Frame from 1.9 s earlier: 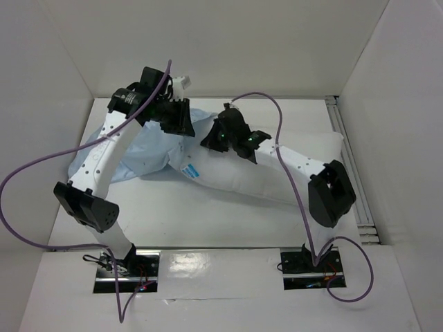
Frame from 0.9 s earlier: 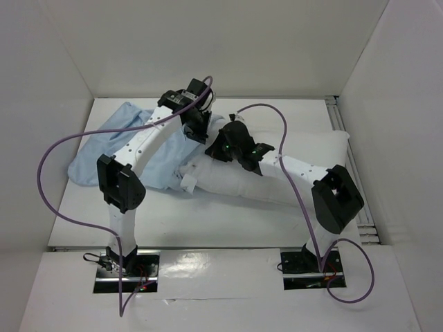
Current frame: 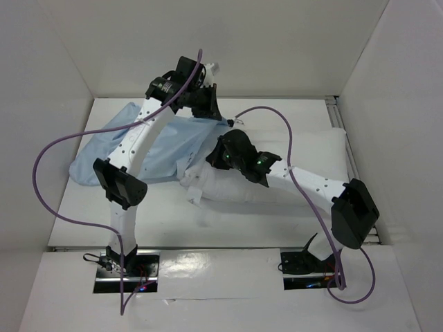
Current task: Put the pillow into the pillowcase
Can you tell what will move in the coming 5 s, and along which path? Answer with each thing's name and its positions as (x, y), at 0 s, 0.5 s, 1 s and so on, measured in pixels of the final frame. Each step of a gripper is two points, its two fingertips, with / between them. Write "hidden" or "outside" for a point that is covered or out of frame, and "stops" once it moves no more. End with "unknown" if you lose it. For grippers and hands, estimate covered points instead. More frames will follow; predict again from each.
white pillow: (269, 168) (270, 166) (270, 166) (271, 166) (271, 166) (271, 165) (269, 160) (264, 160) (258, 163) stops
light blue pillowcase: (144, 147) (145, 145) (145, 145) (145, 143) (144, 141) (144, 140) (141, 139) (137, 142) (133, 146) (135, 147) (138, 145)
robot's left gripper: (220, 119)/(220, 119) (187, 129)/(208, 128) (162, 183)/(180, 177) (175, 185)/(192, 179) (183, 174)/(191, 172) (182, 168)/(182, 168) (181, 159)/(181, 159) (179, 152)/(179, 152) (182, 160)/(182, 160) (183, 162)/(183, 162) (205, 146)/(205, 146)
robot's right gripper: (209, 158)/(209, 158) (214, 148)/(214, 148) (214, 147)/(214, 147) (213, 144)/(213, 144) (212, 144)/(212, 144) (213, 143)/(213, 143) (216, 127)/(216, 127) (213, 125)/(213, 125) (193, 143)/(200, 143) (252, 116)/(277, 124) (273, 146)/(273, 146)

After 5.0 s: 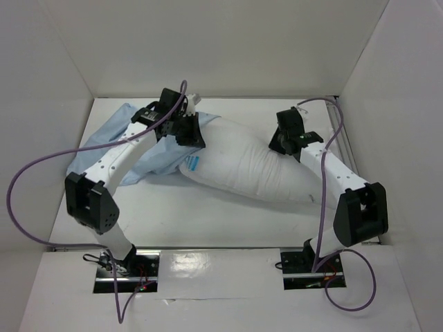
white pillow: (256, 161) (266, 125) (245, 169) (244, 171) (243, 170) (241, 170) (240, 171) (240, 177) stops
light blue pillowcase: (138, 145) (148, 144) (133, 165) (138, 167) (134, 166) (137, 160) (151, 146) (173, 130) stops
robot's left gripper: (205, 146)/(205, 146) (220, 123)/(220, 123) (202, 173)/(220, 177) (178, 126)/(199, 125) (188, 136)/(188, 136) (201, 124)/(202, 124) (214, 126)/(214, 126) (241, 129)/(241, 129) (224, 124)/(243, 126) (151, 159)/(170, 155) (144, 180)/(160, 174)
robot's right gripper: (273, 146)/(273, 146) (282, 104)/(282, 104) (259, 154)/(259, 154) (256, 154)/(256, 154) (254, 154)/(254, 154) (248, 157)/(248, 157) (245, 156)/(245, 156) (248, 159)/(248, 159) (256, 141)/(277, 149) (234, 118)/(260, 119) (212, 147)/(235, 140)

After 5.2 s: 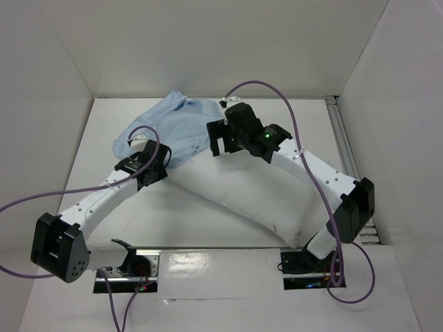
white pillow: (242, 180) (242, 180) (242, 180) (242, 181) (241, 165) (244, 151) (252, 153) (255, 152) (256, 162) (255, 162) (251, 162)
light blue pillowcase: (173, 131) (173, 131) (173, 131) (173, 131) (168, 128) (161, 127) (160, 130) (168, 131) (176, 132) (176, 133) (173, 132)
robot's left gripper: (144, 179)/(158, 173) (143, 175)/(155, 169) (147, 171)/(155, 166) (151, 166)/(151, 166) (153, 165)/(153, 165) (182, 127)/(182, 127) (213, 161)/(213, 161) (232, 114)/(232, 114) (201, 170)/(216, 168) (202, 116)/(222, 117) (209, 128)/(225, 131)
robot's right gripper: (212, 147)/(235, 141) (212, 148)/(235, 141) (212, 150)/(236, 143) (216, 165)/(239, 154) (222, 154)/(222, 154) (244, 112)/(244, 112) (229, 131)/(229, 131) (243, 114)/(243, 114) (232, 136)/(233, 137) (259, 125)/(283, 135) (285, 165)/(306, 179)

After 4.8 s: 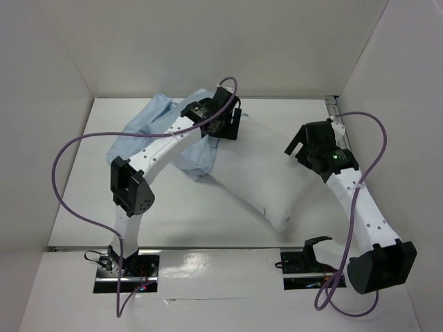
white pillow: (255, 162) (245, 162) (235, 151) (259, 136) (230, 148) (229, 143) (232, 142) (233, 141) (233, 142) (229, 137) (223, 134)
light blue pillowcase: (174, 133) (171, 132) (169, 131) (181, 160) (175, 124) (178, 113) (179, 112) (180, 112) (180, 112) (177, 112) (162, 126)
robot's left gripper: (211, 131)/(231, 135) (211, 126)/(211, 126) (244, 131)/(244, 131) (252, 122)/(252, 122) (252, 124)/(252, 124) (218, 129)/(236, 132) (174, 162)/(196, 162) (175, 158)/(191, 156) (184, 156)/(184, 156) (214, 153)/(214, 153) (226, 131)/(226, 131)
robot's right gripper: (291, 150)/(312, 164) (276, 170)/(294, 183) (268, 148)/(268, 148) (273, 120)/(273, 120) (258, 157)/(259, 157) (266, 137)/(283, 149) (281, 130)/(299, 142) (278, 134)/(296, 145) (261, 162)/(280, 167) (246, 174)/(246, 174) (262, 145)/(263, 145)

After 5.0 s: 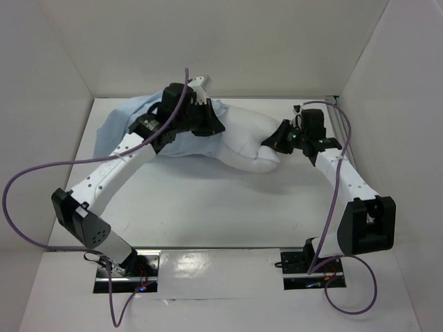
white pillow: (223, 134) (224, 144) (227, 153) (234, 140) (243, 123) (242, 129) (240, 128) (220, 126) (217, 150) (204, 169) (204, 170)
light blue pillowcase: (161, 127) (155, 132) (176, 126) (176, 127) (188, 114) (179, 120) (178, 120) (169, 119) (152, 165) (149, 174) (149, 174)
robot's left gripper: (225, 128)/(225, 128) (221, 117)/(221, 117) (222, 117)/(225, 116) (204, 73)/(224, 72) (202, 110)/(222, 111) (210, 108)/(231, 111) (217, 112)/(219, 112) (250, 119)/(250, 119) (235, 151)/(240, 152) (193, 142)/(211, 144) (173, 182)/(173, 182)
robot's right gripper: (263, 143)/(264, 144) (280, 146)/(281, 146) (266, 154)/(268, 159) (298, 106)/(311, 124) (300, 125)/(317, 140) (295, 133)/(311, 147) (289, 135)/(305, 149) (258, 129)/(258, 129) (255, 147)/(257, 149) (260, 151)/(279, 158) (246, 194)/(250, 194)

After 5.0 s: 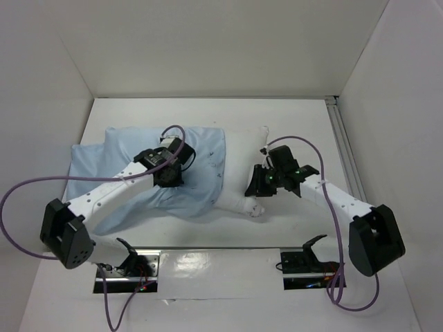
white pillow: (204, 170) (231, 139) (234, 133) (234, 132) (234, 132) (224, 129) (217, 149) (216, 163) (211, 166) stops
light blue pillowcase: (149, 174) (181, 141) (184, 130) (184, 127) (184, 127) (178, 125) (170, 158) (175, 150) (170, 152) (163, 149) (163, 149)
robot's left gripper: (173, 182)/(173, 182) (205, 127)/(214, 128) (200, 173)/(220, 179) (206, 175)/(225, 179) (212, 162)/(212, 162) (259, 152)/(259, 152) (245, 124)/(245, 124) (231, 105)/(231, 105) (217, 105)/(236, 107) (213, 135)/(235, 142) (208, 148)/(219, 151)
robot's right gripper: (246, 194)/(250, 194) (265, 161)/(265, 161) (267, 155)/(267, 155) (267, 153)/(267, 153) (268, 153)/(268, 153) (266, 148)/(266, 148) (265, 132)/(265, 132) (271, 158)/(271, 158) (267, 140)/(278, 154) (292, 128)/(307, 143) (275, 160)/(291, 171)

